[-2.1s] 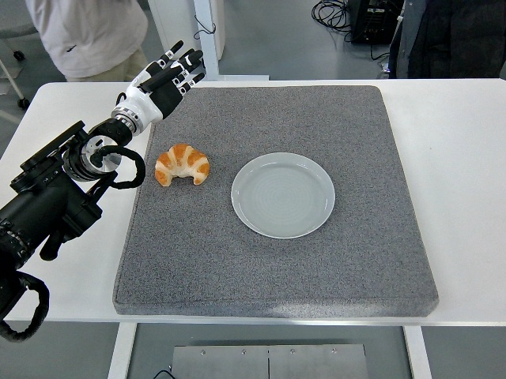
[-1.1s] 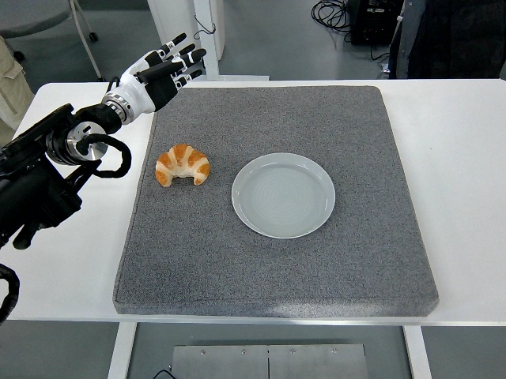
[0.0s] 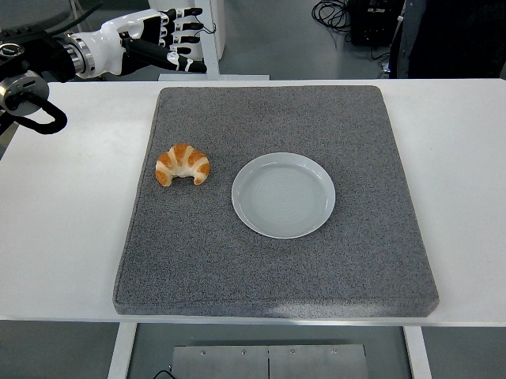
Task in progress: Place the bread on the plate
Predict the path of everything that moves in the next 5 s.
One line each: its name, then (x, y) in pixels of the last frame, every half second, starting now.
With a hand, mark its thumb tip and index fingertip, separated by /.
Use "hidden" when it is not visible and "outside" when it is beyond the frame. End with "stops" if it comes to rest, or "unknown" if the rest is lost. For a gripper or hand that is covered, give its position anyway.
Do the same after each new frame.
croissant: (183, 163) (183, 163) (183, 163) (183, 163) (183, 163) (183, 163) (185, 160) (183, 157) (184, 92) (209, 51) (249, 21)
black and white robot hand: (206, 69)/(202, 10) (184, 105)/(196, 33) (170, 154)/(195, 86) (174, 182)/(203, 120) (176, 185)/(208, 123) (177, 179)/(205, 123) (183, 175)/(206, 144) (183, 170)/(202, 148) (184, 107)/(205, 81) (209, 67)/(232, 40) (249, 37)/(274, 7)

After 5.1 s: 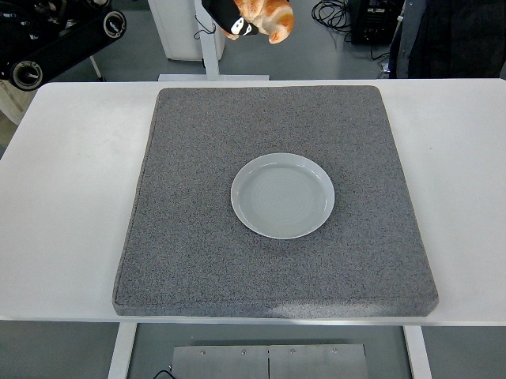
croissant: (258, 15) (327, 73) (336, 127) (308, 167) (292, 184) (287, 189) (285, 192) (281, 190) stops
black and white robot hand: (257, 31)/(283, 0) (322, 89)/(358, 62) (330, 140)/(365, 123) (302, 177)/(333, 163) (287, 192)/(315, 179) (282, 199)/(310, 185) (279, 203)/(309, 188) (268, 198)/(329, 158) (285, 147)/(339, 85) (293, 105)/(322, 27) (272, 58)/(267, 0)

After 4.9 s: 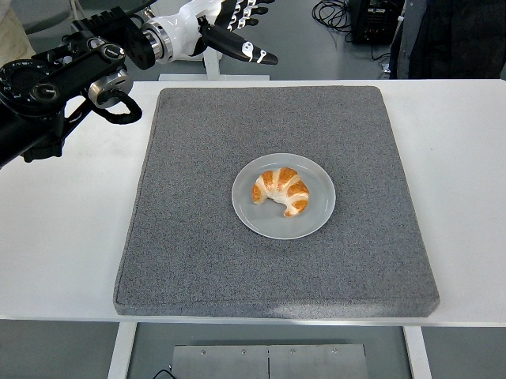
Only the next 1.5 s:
black and white robot hand: (277, 62)/(274, 0) (250, 47)/(234, 3) (236, 50)/(207, 15) (219, 37)/(187, 19)

